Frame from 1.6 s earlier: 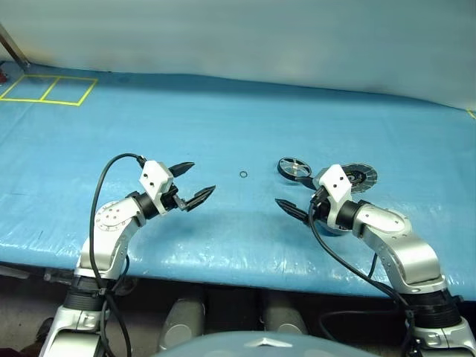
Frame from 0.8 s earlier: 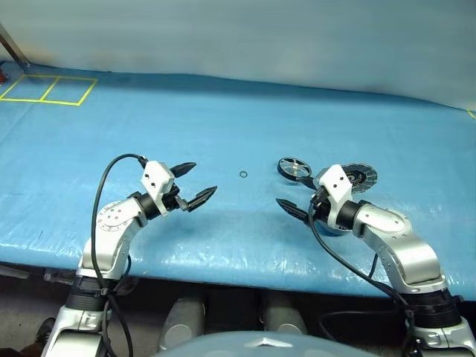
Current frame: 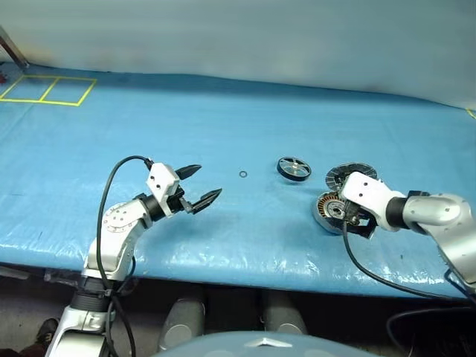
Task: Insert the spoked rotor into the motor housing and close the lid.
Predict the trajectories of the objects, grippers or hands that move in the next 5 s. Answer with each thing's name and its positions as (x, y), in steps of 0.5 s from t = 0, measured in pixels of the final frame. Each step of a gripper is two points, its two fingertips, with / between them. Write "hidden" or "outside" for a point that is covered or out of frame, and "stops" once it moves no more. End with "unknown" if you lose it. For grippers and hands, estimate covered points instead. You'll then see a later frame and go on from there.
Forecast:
motor housing with copper coils: (335, 213) (336, 213) (336, 213) (335, 213) (328, 213) (321, 213) (293, 213) (270, 211) (263, 208) stops
round metal lid: (353, 178) (353, 178) (354, 178) (354, 180) (348, 182) (343, 184) (312, 184) (281, 180) (268, 176) stops
left gripper: (202, 166)/(222, 189) (201, 167)/(222, 189) (200, 168)/(222, 190) (200, 168)/(222, 190) (199, 168)/(221, 191) (199, 169)/(220, 191) (195, 171)/(217, 193) (190, 174)/(213, 195) (193, 168)/(215, 189) (209, 158)/(227, 178) (225, 160)/(240, 178)
right gripper: (324, 219)/(338, 193) (328, 226)/(340, 193) (332, 232)/(341, 193) (334, 237)/(340, 194) (324, 236)/(330, 194) (315, 235)/(320, 193) (288, 236)/(292, 194) (262, 232)/(267, 193) (263, 224)/(274, 191) (279, 219)/(296, 195) (275, 222)/(294, 199)

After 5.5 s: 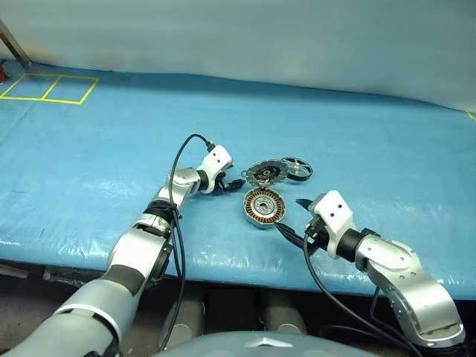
small dark ring washer: (243, 174) (244, 174) (244, 174) (237, 176) (232, 183) (247, 194) (262, 202) (265, 204) stops
left gripper: (233, 164)/(245, 181) (237, 167)/(246, 179) (241, 170)/(246, 176) (236, 173)/(238, 177) (232, 180)/(233, 186) (249, 190)/(249, 198) (263, 198)/(263, 205) (266, 200)/(266, 208) (267, 200)/(266, 208) (266, 195)/(268, 213) (270, 198)/(269, 207)
right gripper: (275, 223)/(295, 201) (274, 223)/(294, 200) (273, 222)/(294, 200) (273, 222)/(293, 200) (273, 224)/(293, 203) (275, 226)/(295, 206) (278, 226)/(298, 207) stops

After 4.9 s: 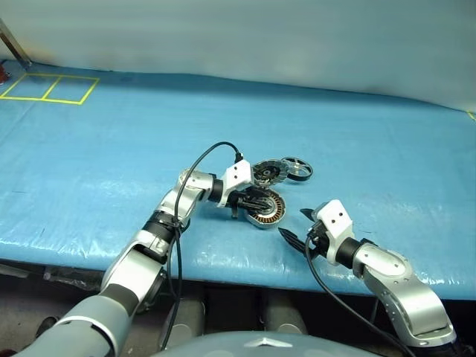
left gripper: (269, 197)/(269, 208) (271, 203)/(269, 206) (267, 205)/(266, 208) (271, 190)/(271, 193) (272, 202)/(271, 205) (274, 208)/(272, 210) (274, 198)/(272, 201) (271, 202)/(270, 205) (268, 203)/(267, 206) (265, 199)/(264, 202) (268, 198)/(267, 201)

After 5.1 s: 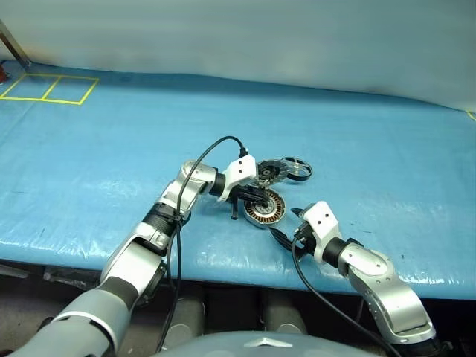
left gripper: (269, 198)/(268, 201) (269, 202)/(268, 205) (268, 203)/(267, 206) (267, 204)/(265, 207) (263, 203)/(261, 206) (246, 205)/(246, 207) (238, 206)/(238, 208) (237, 205)/(237, 207) stops
right gripper: (269, 228)/(290, 209) (269, 228)/(290, 210) (269, 228)/(290, 210) (269, 228)/(290, 210) (271, 225)/(293, 206) (284, 207)/(305, 189) (285, 182)/(304, 165) (282, 175)/(300, 156) (280, 178)/(299, 160) (280, 177)/(297, 162) (278, 178)/(292, 164)

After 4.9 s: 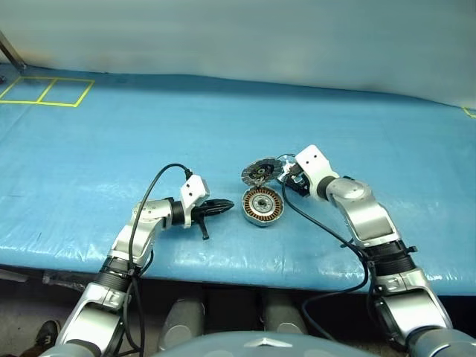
spoked rotor: (289, 170) (289, 170) (289, 172) (295, 175) (295, 175) (297, 178) (310, 181) (297, 190) (278, 195) (272, 199) (269, 201)
right gripper: (277, 178)/(293, 163) (283, 177)/(289, 169) (291, 178)/(293, 175) (302, 179)/(304, 176) (299, 179)/(301, 176) (299, 184)/(301, 181) (311, 190)/(314, 187) (298, 200)/(301, 197) (281, 205)/(284, 202) (276, 209)/(278, 205) (274, 211)/(278, 205)

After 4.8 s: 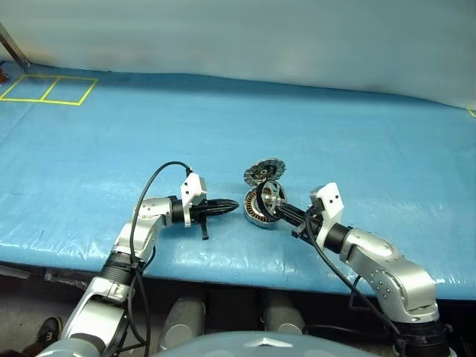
round metal lid: (264, 172) (264, 172) (264, 172) (264, 173) (265, 174) (264, 174) (265, 174) (265, 174) (266, 174) (268, 195) (269, 203)
spoked rotor: (271, 199) (266, 203) (264, 204) (263, 205) (265, 206) (263, 206) (265, 206) (266, 207) (266, 207) (265, 207) hidden
left gripper: (239, 204)/(239, 206) (238, 204)/(238, 207) (238, 205)/(238, 208) (235, 206)/(235, 209) (234, 207)/(234, 209) (234, 206)/(234, 208) (228, 196)/(229, 199) (237, 154)/(238, 156) (269, 150)/(269, 152) (280, 188)/(279, 191) (276, 206)/(274, 209)
right gripper: (274, 210)/(277, 206) (273, 211)/(280, 204) (266, 199)/(270, 194) (258, 192)/(260, 189) (257, 193)/(260, 190) (271, 191)/(273, 189) (294, 198)/(296, 196) (293, 199)/(295, 197) (300, 209)/(302, 207) (309, 213)/(311, 211) (299, 199)/(301, 196)

